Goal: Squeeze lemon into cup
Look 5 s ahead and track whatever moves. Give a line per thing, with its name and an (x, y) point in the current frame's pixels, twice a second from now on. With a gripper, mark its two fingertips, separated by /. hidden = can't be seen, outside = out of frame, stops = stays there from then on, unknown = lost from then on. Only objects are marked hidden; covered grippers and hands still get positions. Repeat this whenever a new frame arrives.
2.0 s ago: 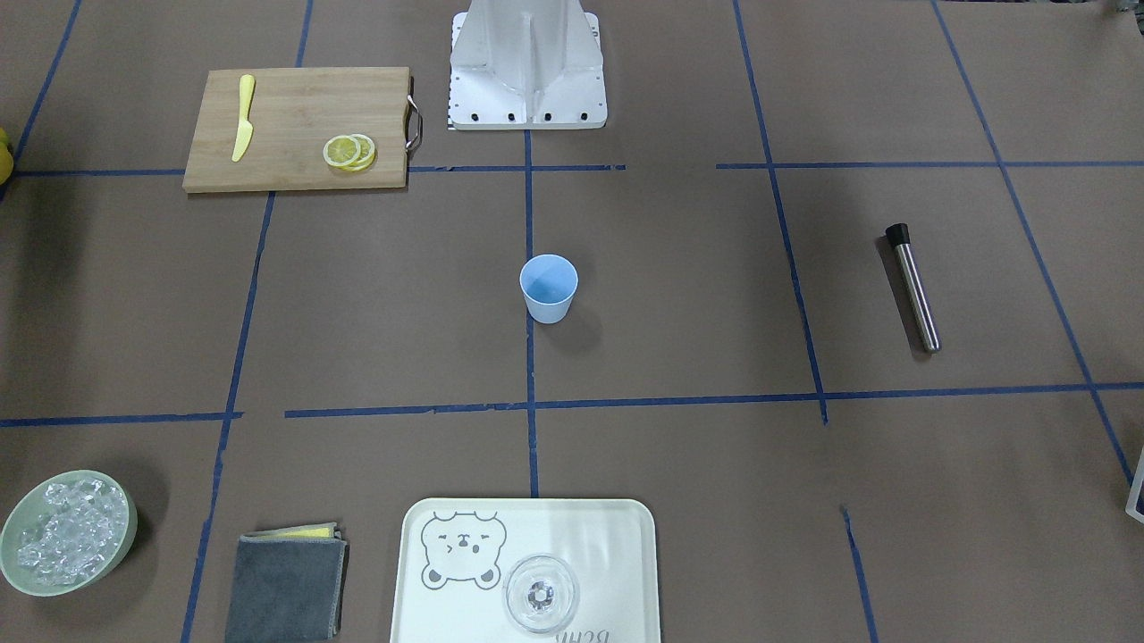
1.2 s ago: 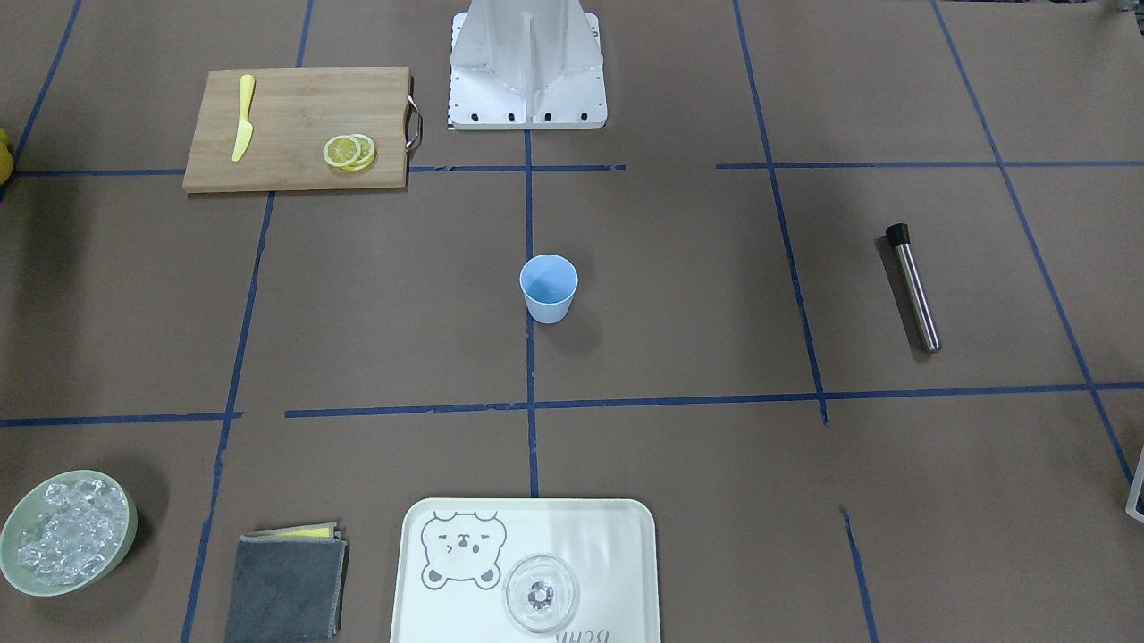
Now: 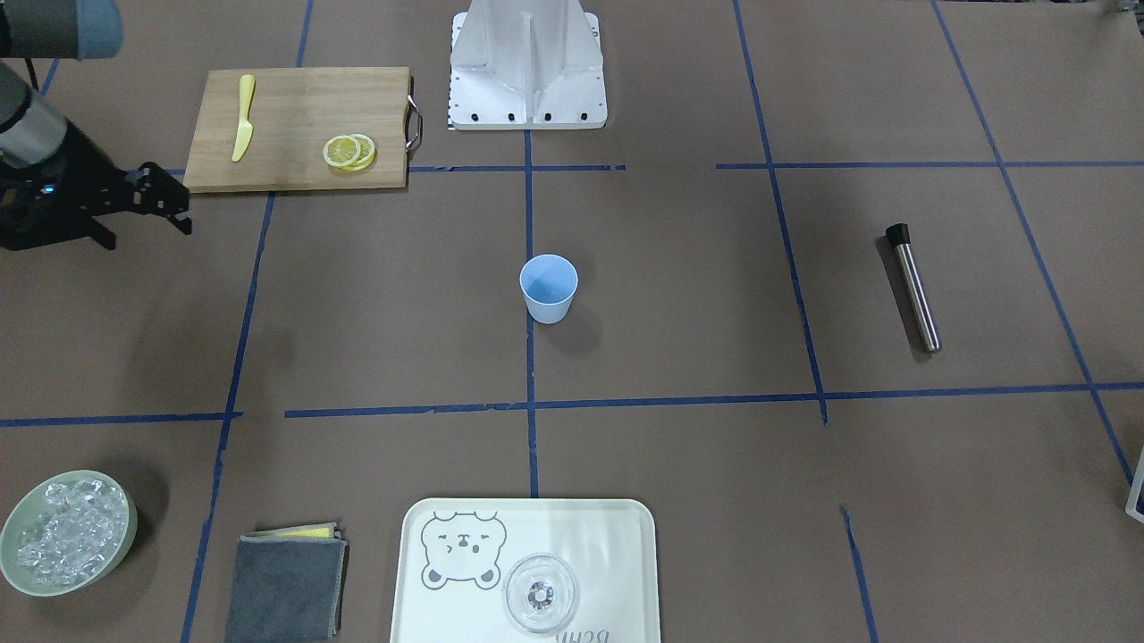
robot's left gripper: outside outside outside outside outside outside outside outside outside stops
robot's right gripper: (189, 228)/(119, 242) (320, 176)/(258, 188) (361, 147)/(306, 164) (371, 140)/(316, 155) (374, 143)/(317, 151) (377, 144)/(321, 151) (375, 148)/(319, 153) (373, 151)/(318, 156) (369, 153)/(325, 157) stops

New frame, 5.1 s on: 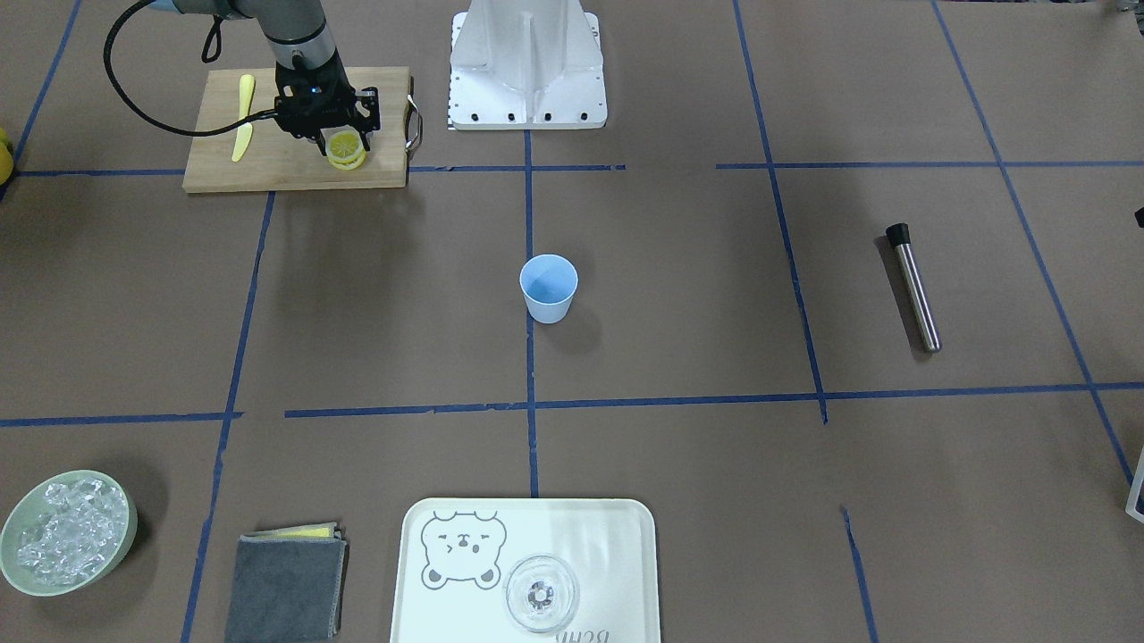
stack of lemon slices: (345, 146) (348, 152) (352, 156) (360, 157) (368, 158) (396, 173) (457, 211) (519, 249) (538, 264) (542, 270) (543, 279)
robot's left gripper: outside/(1140, 225) outside/(1139, 224) outside/(1139, 224) outside/(1139, 222) outside/(1136, 214) outside/(1134, 211) outside/(1131, 209) stops
robot's right gripper: (364, 148)/(327, 152) (365, 149)/(334, 153) (364, 150)/(337, 153) (363, 151)/(335, 154) (367, 151)/(339, 155) (420, 159)/(391, 161) (482, 198)/(453, 199) (543, 241)/(513, 240) (551, 259)/(521, 257) (555, 263)/(526, 262) (563, 267)/(520, 265)

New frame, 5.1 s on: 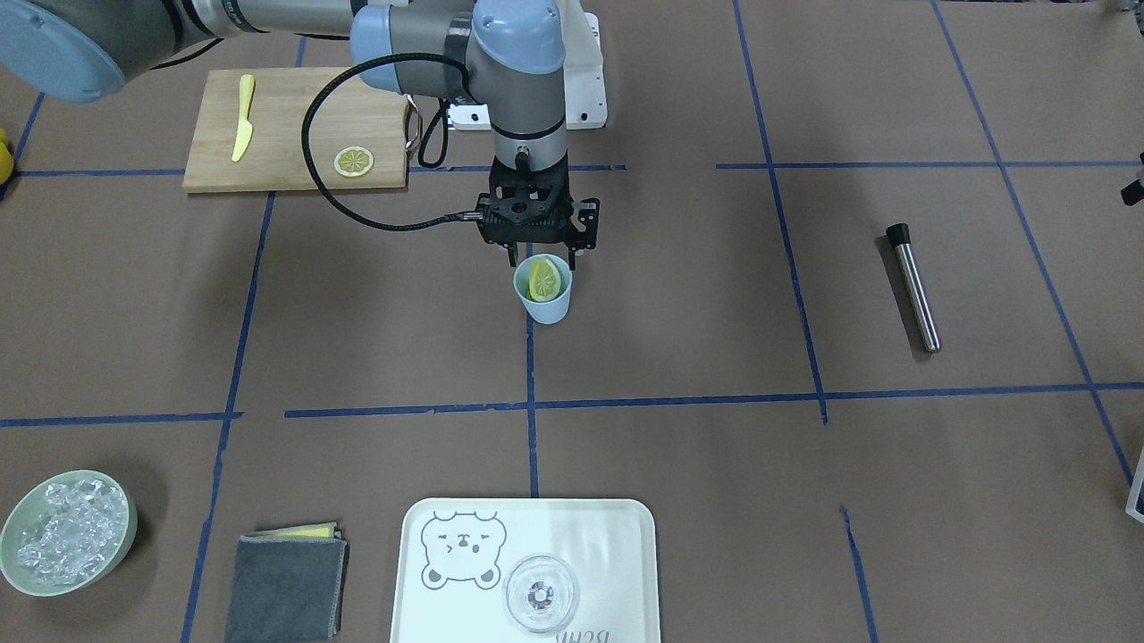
steel muddler with black tip: (913, 288) (913, 288) (913, 288) (913, 288) (913, 288) (894, 281) (841, 262) (789, 244) (705, 232) (586, 227) (569, 252)
robot's left gripper: outside/(1126, 202) outside/(1125, 203) (1125, 242)/(1063, 232) (1015, 290)/(956, 287) (963, 314)/(908, 311) (936, 317)/(906, 315) (916, 314)/(898, 311) (864, 293)/(844, 289) (675, 257)/(653, 247) (597, 241)/(573, 233) (580, 261)/(556, 254)
robot's right gripper: (567, 267)/(516, 264) (574, 263)/(510, 260) (515, 250)/(447, 247) (386, 233)/(317, 234) (357, 233)/(287, 234) (356, 234)/(286, 235) (355, 234)/(285, 235) (342, 235)/(271, 235) (311, 239)/(239, 237) (294, 239)/(222, 236) (291, 238)/(218, 235)

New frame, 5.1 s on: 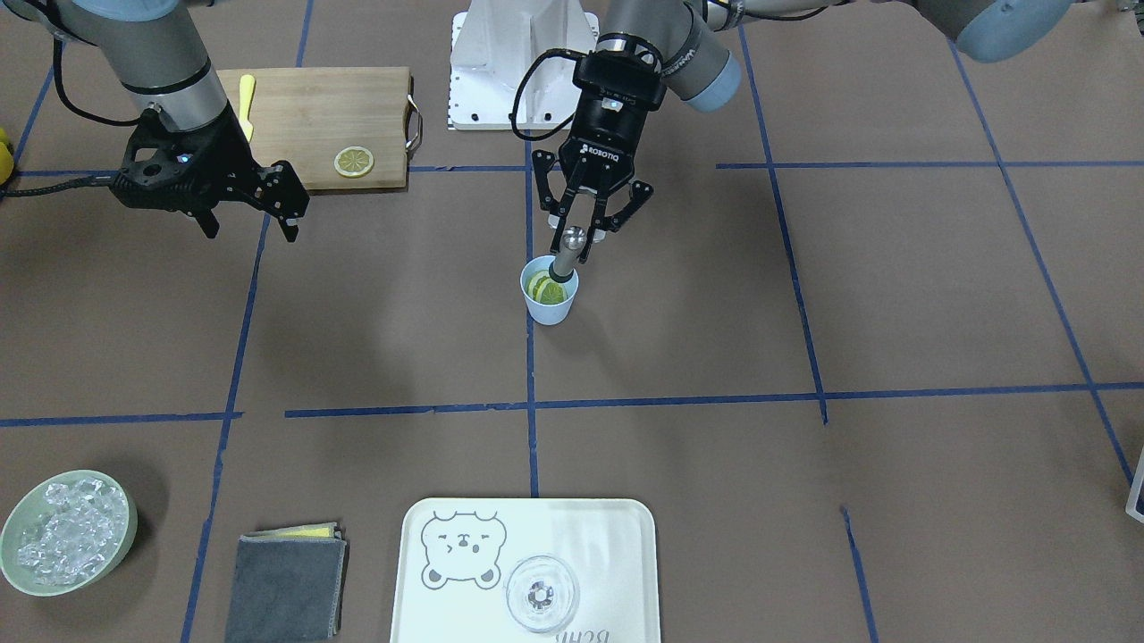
steel muddler with black tip: (567, 255) (558, 266) (550, 275) (543, 284) (581, 286) (630, 287) (678, 287) (750, 285) (824, 282) (897, 279) (893, 283)
robot's left gripper: (577, 263)/(553, 256) (563, 276)/(540, 269) (555, 292)/(533, 286) (552, 292)/(531, 286) (533, 258)/(510, 250) (560, 246)/(536, 238) (679, 297)/(655, 292) (814, 332)/(790, 326) (894, 324)/(873, 319) (911, 311)/(893, 312) (903, 315)/(885, 316)

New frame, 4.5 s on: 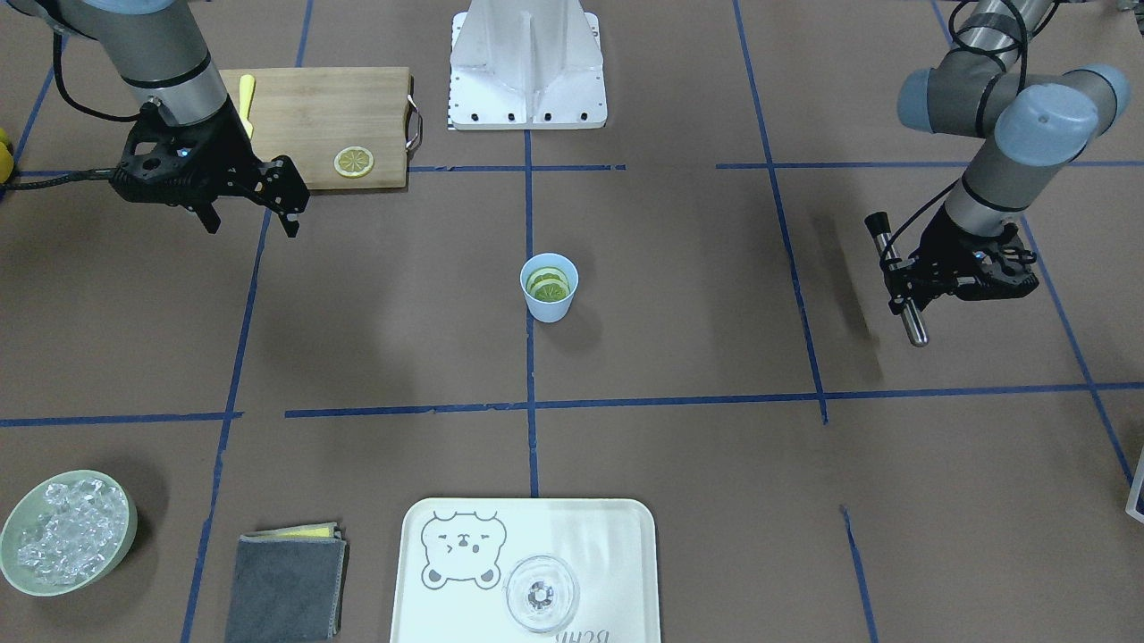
robot's left gripper: (911, 311)/(893, 312) (903, 315)/(885, 316) (902, 320)/(885, 320) (900, 323)/(882, 323) (897, 326)/(878, 326) (918, 322)/(862, 321) (996, 328)/(926, 320) outside/(1096, 285) outside outside outside
robot's right gripper: (291, 233)/(219, 230) (291, 233)/(219, 229) (291, 232)/(219, 229) (292, 233)/(220, 229) (292, 232)/(220, 229) (292, 232)/(219, 228) (267, 231)/(193, 228) (124, 251)/(39, 256) outside outside outside

